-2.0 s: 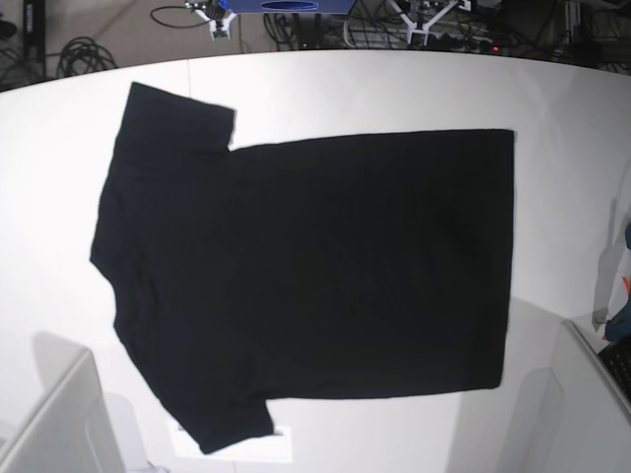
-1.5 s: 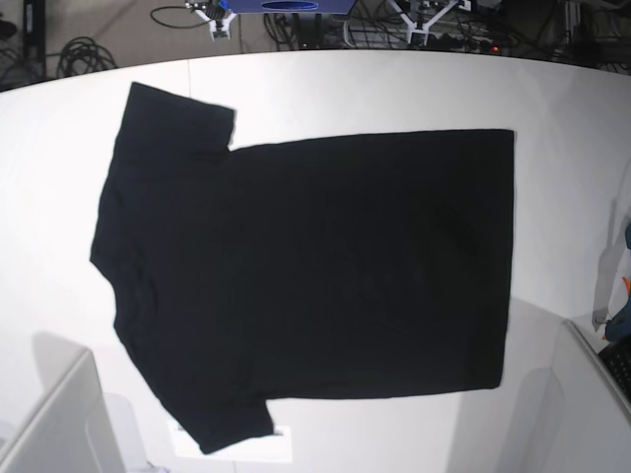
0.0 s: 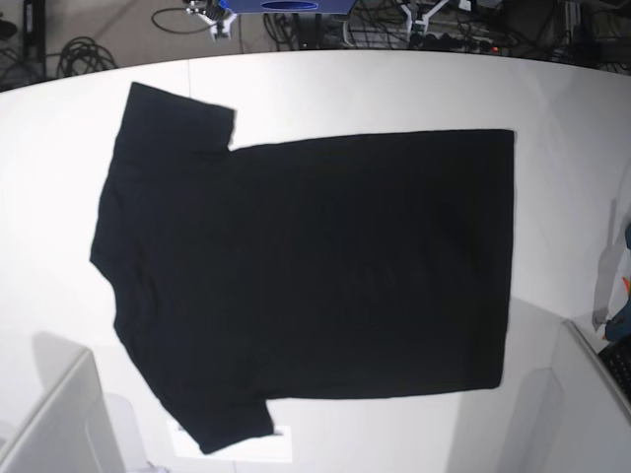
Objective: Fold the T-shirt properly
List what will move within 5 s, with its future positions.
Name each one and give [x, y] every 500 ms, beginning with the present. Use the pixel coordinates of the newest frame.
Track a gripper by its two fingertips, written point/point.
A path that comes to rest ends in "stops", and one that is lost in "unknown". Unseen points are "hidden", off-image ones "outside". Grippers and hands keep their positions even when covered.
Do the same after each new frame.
robot's left gripper: outside [409, 2]/[409, 2] outside outside outside [498, 22]/[498, 22] [530, 72]/[530, 72] [551, 77]/[530, 80] [543, 75]/[526, 77] [551, 104]/[538, 106] [562, 109]/[549, 112]
robot's right gripper: outside [228, 3]/[227, 3] [228, 2]/[227, 2] outside [170, 4]/[170, 4] [113, 54]/[113, 54] [119, 161]/[107, 155] [106, 184]/[77, 156] [103, 171]/[85, 151] [115, 162]/[99, 142] [134, 164]/[118, 146]

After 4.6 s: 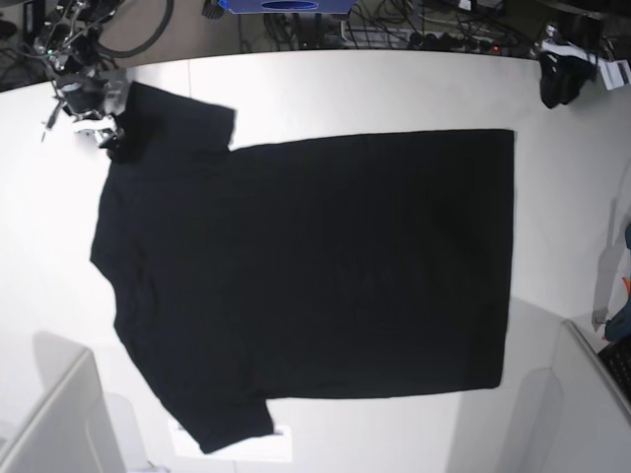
black T-shirt: [299, 265] [299, 265] [300, 266] [300, 266] [300, 266] [301, 259] [313, 240] [322, 242] [327, 264] [329, 280] [329, 282]
robot's left gripper: [561, 104]/[548, 107] [560, 108]/[547, 111] [545, 120]/[533, 124] [531, 135]/[517, 140] [513, 147]/[495, 154] [501, 145]/[500, 145] [532, 120]/[531, 120] [531, 134]/[530, 134] [549, 182]/[549, 183] [553, 209]/[552, 210] [540, 237]/[539, 237]
robot's right gripper: [118, 161]/[102, 141] [133, 159]/[122, 147] [133, 150]/[133, 149] [133, 150]/[133, 149] [133, 150]/[133, 149] [132, 146]/[131, 146] [123, 122]/[123, 121] [137, 171]/[137, 171] [137, 239]/[137, 239] [140, 270]/[139, 270] [145, 292]/[144, 292]

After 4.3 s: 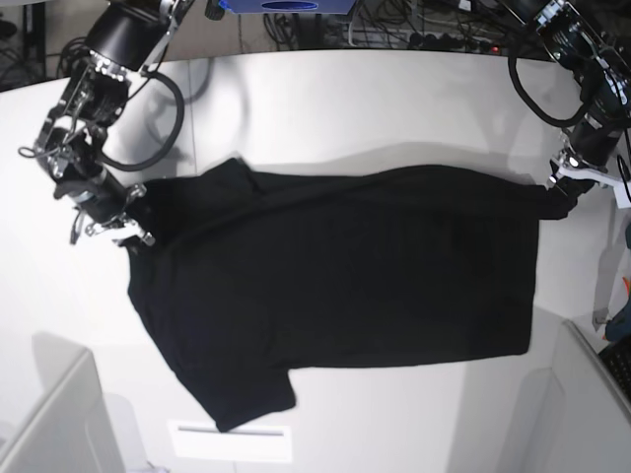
black T-shirt: [329, 279] [329, 281] [328, 284] [328, 285] [326, 284] [326, 284] [327, 272] [328, 261] [338, 221] [343, 191] [342, 189]
robot's left gripper: [557, 212]/[557, 212] [543, 222]/[542, 223] [537, 243]/[536, 243] [543, 247]/[535, 255] [578, 175]/[554, 200] [558, 180]/[542, 209] [542, 203]/[525, 230] [526, 208]/[525, 210] [553, 140]/[551, 141] [557, 124]/[555, 125] [601, 107]/[580, 129]
robot's right gripper: [147, 258]/[147, 257] [142, 292]/[142, 292] [152, 296]/[152, 296] [158, 304]/[145, 291] [124, 252]/[107, 231] [142, 217]/[130, 194] [140, 229]/[130, 205] [123, 213]/[123, 212] [128, 138]/[128, 137] [133, 109]/[133, 109] [101, 116]/[94, 101]

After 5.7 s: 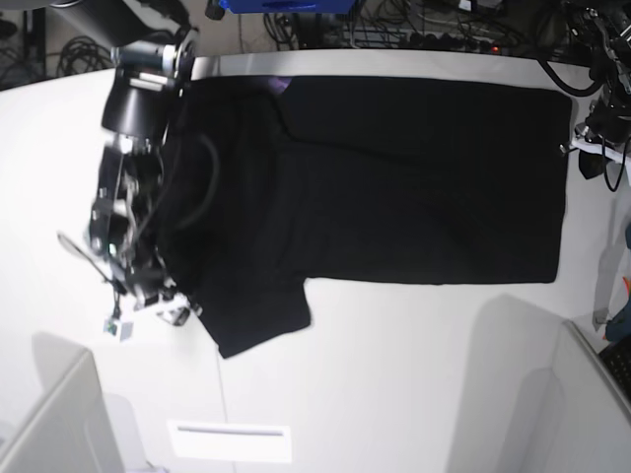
black T-shirt: [342, 189] [342, 189] [342, 189] [342, 189] [342, 189] [342, 189] [342, 189] [343, 185] [345, 182] [348, 167] [352, 155]
robot's left gripper: [586, 176]/[586, 176] [592, 171]/[592, 171] [605, 185]/[581, 196] [594, 227]/[568, 238] [562, 271]/[536, 280] [575, 271]/[550, 281] [565, 276]/[540, 288] [543, 286]/[542, 286] [556, 264]/[555, 264] [560, 225]/[558, 225] [567, 186]/[565, 186]
robot's right gripper: [174, 323]/[151, 308] [182, 328]/[160, 314] [206, 321]/[183, 310] [194, 311]/[194, 311] [196, 311]/[196, 311] [197, 311]/[197, 311] [202, 312]/[201, 312] [199, 313]/[199, 312] [180, 318]/[179, 318] [146, 270]/[146, 270] [153, 193]/[153, 193]

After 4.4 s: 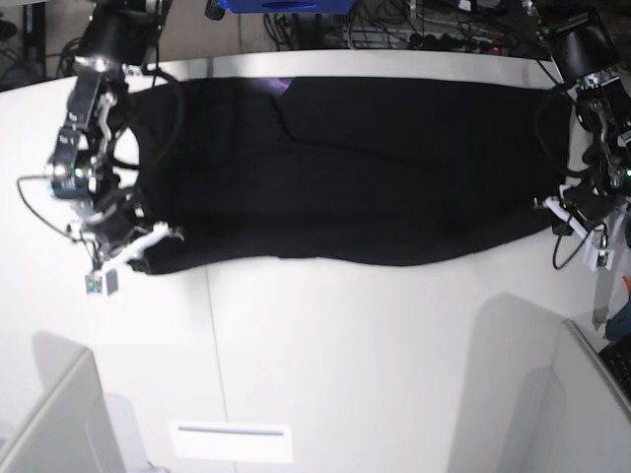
black T-shirt: [347, 169] [351, 157] [356, 145] [360, 133] [361, 129] [363, 126] [364, 125] [349, 152] [317, 180] [310, 175] [310, 175]
robot's left gripper: [557, 232]/[556, 232] [567, 189]/[566, 189] [581, 160]/[579, 160] [599, 164]/[597, 163] [585, 134]/[583, 134] [597, 138]/[580, 134] [594, 125]/[594, 125] [537, 140]/[537, 140] [505, 200]/[505, 200] [559, 196]/[558, 196] [571, 194]/[538, 199]
robot's right gripper: [147, 277]/[146, 277] [155, 202]/[155, 201] [161, 159]/[161, 159] [162, 163]/[162, 163] [181, 125]/[181, 125] [173, 128]/[163, 124] [187, 142]/[187, 142] [178, 161]/[178, 161] [130, 185]/[130, 185] [132, 196]/[132, 196] [212, 193]/[211, 193]

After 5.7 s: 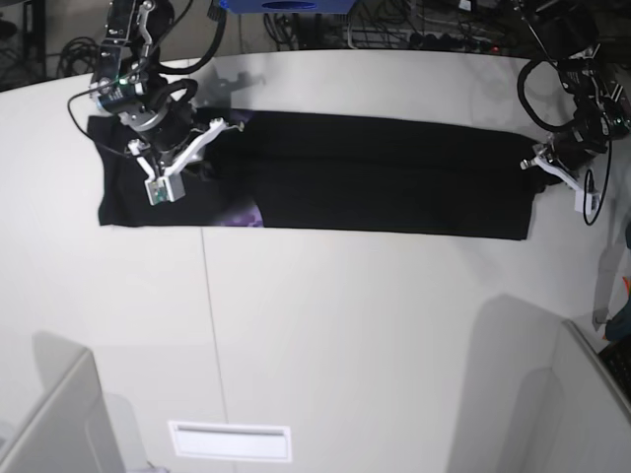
black T-shirt: [312, 174] [326, 169] [305, 169] [283, 169] [279, 169] [279, 169] [279, 169] [279, 169] [274, 171] [268, 174] [261, 177]
robot's left gripper: [527, 192]/[525, 192] [515, 193]/[512, 192] [390, 189]/[387, 188] [340, 192]/[337, 191] [339, 184]/[336, 183] [340, 186]/[329, 183] [347, 195]/[334, 190] [528, 174]/[528, 174] [490, 172]/[490, 172] [445, 170]/[444, 170] [380, 177]/[380, 177]
robot's right gripper: [212, 185]/[212, 185] [203, 189]/[203, 189] [169, 193]/[169, 193] [167, 193]/[167, 193] [162, 193]/[162, 193] [162, 193]/[162, 192] [158, 193]/[151, 192] [135, 188]/[111, 173] [151, 180]/[127, 168] [167, 181]/[145, 173] [154, 197]/[151, 196]

